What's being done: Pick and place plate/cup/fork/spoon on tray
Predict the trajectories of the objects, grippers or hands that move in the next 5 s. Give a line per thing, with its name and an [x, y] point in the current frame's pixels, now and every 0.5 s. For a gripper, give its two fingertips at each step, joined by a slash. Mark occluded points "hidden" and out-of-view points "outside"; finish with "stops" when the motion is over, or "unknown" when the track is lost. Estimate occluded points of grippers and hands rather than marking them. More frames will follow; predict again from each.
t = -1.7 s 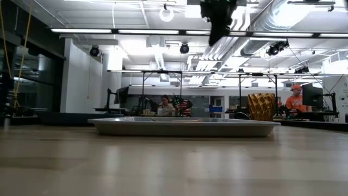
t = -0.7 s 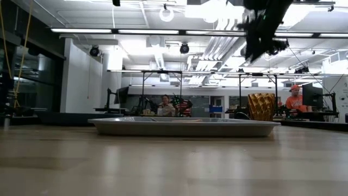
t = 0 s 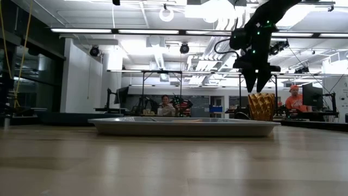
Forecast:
gold faceted cup: [262, 108] [261, 106] [225, 75] [183, 61] [156, 80] [143, 95] [138, 97] stops
robot's left gripper: outside outside outside outside outside outside outside outside outside [82, 84]/[90, 81] [85, 104]/[91, 103]
robot's right gripper: [249, 93]/[258, 93] [254, 104]/[257, 103] [228, 62]/[228, 63] [189, 41]/[189, 41] [151, 61]/[151, 61] [132, 80]/[133, 80] [119, 70]/[127, 75] [178, 30]/[181, 36] [250, 41]/[256, 48] [275, 60]/[279, 71] [277, 61]/[279, 71]

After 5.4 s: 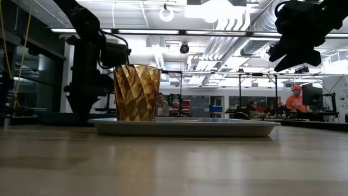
dark blue plate: [80, 119] [101, 86] [139, 55] [180, 54] [181, 76] [177, 82] [177, 86] [179, 84] [179, 87] [181, 100] [182, 113]
robot's left gripper: [79, 121]/[83, 123] [89, 100]/[89, 100] [138, 23]/[138, 23] [184, 14]/[184, 14] [180, 45]/[180, 45] [173, 53]/[173, 53] [171, 57]/[171, 57] [174, 55]/[174, 55] [173, 57]/[173, 57] [170, 68]/[170, 67] [172, 67]/[172, 63]
robot's right gripper: [270, 62]/[275, 71] [265, 58]/[271, 68] [264, 57]/[270, 67] [264, 57]/[270, 67] [264, 57]/[270, 67] [263, 56]/[269, 67] [262, 55]/[268, 65] stops

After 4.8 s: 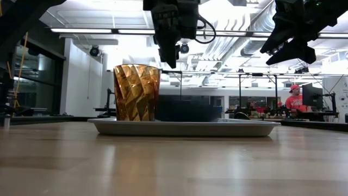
dark blue plate: [182, 111] [181, 117] [183, 118] stops
robot's left gripper: [172, 67]/[172, 65] [172, 68]/[172, 62] [166, 63]/[168, 58] [178, 33]/[180, 26] [157, 33]/[159, 25] [158, 11]/[159, 1] outside [159, 0]/outside [159, 0]/outside outside [141, 59]/[141, 59]
robot's right gripper: [261, 53]/[267, 64] [261, 53]/[267, 64] [253, 45]/[259, 56] [236, 57]/[242, 66] [229, 56]/[235, 66] [211, 72]/[212, 73] [197, 107]/[197, 107] [202, 121]/[202, 121] [199, 120]/[199, 120] [193, 101]/[193, 101] [209, 76]/[209, 76]

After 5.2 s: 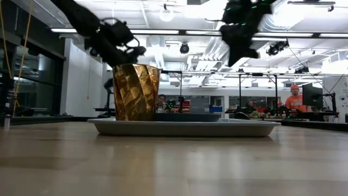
dark blue plate: [183, 120] [183, 120] [183, 120] [183, 120] [183, 120] [183, 120] [188, 120] [193, 120] stops
robot's left gripper: [142, 87]/[142, 87] [146, 106]/[146, 106] [145, 118]/[145, 118] [143, 120]/[143, 120] [146, 114]/[146, 114] [143, 101]/[143, 101] [145, 114]/[145, 114] [148, 108]/[148, 108] [146, 111]/[146, 111] [147, 109]/[147, 109] [152, 112]/[152, 112]
robot's right gripper: [227, 68]/[227, 68] [249, 63]/[249, 63] [248, 60]/[248, 60] [247, 60]/[247, 60] [247, 60]/[247, 60] [247, 60]/[247, 60] [245, 59]/[245, 59] [245, 58]/[245, 58] [245, 58]/[245, 58] [245, 58]/[245, 58] [241, 55]/[241, 55]

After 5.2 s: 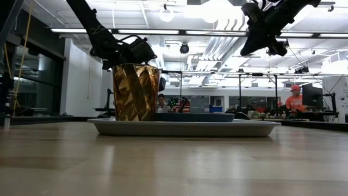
robot's left gripper: [153, 112]/[153, 112] [151, 112]/[151, 112] [149, 114]/[149, 114] [149, 117]/[149, 117] [150, 78]/[150, 78] [143, 7]/[143, 7] outside outside [99, 8]/[99, 8] [84, 8]/[84, 8] [76, 4]/[76, 4]
robot's right gripper: [241, 56]/[241, 56] [241, 56]/[241, 56] [241, 56]/[241, 56] [241, 55]/[241, 55] [231, 48]/[231, 48] [223, 53]/[223, 53] [224, 44]/[224, 44] [221, 35]/[221, 35] [220, 29]/[220, 29] [219, 28]/[219, 28] [222, 21]/[222, 21]

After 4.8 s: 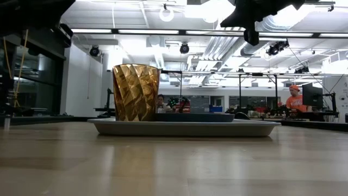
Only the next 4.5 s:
robot's left gripper: outside [78, 14]/[78, 14] [78, 36]/[78, 36] stops
robot's right gripper: [220, 26]/[220, 26] [225, 14]/[225, 14] [230, 7]/[230, 7] [252, 10]/[252, 10] [283, 5]/[283, 5] [275, 23]/[275, 23] [271, 49]/[271, 49] [274, 52]/[274, 52] stops

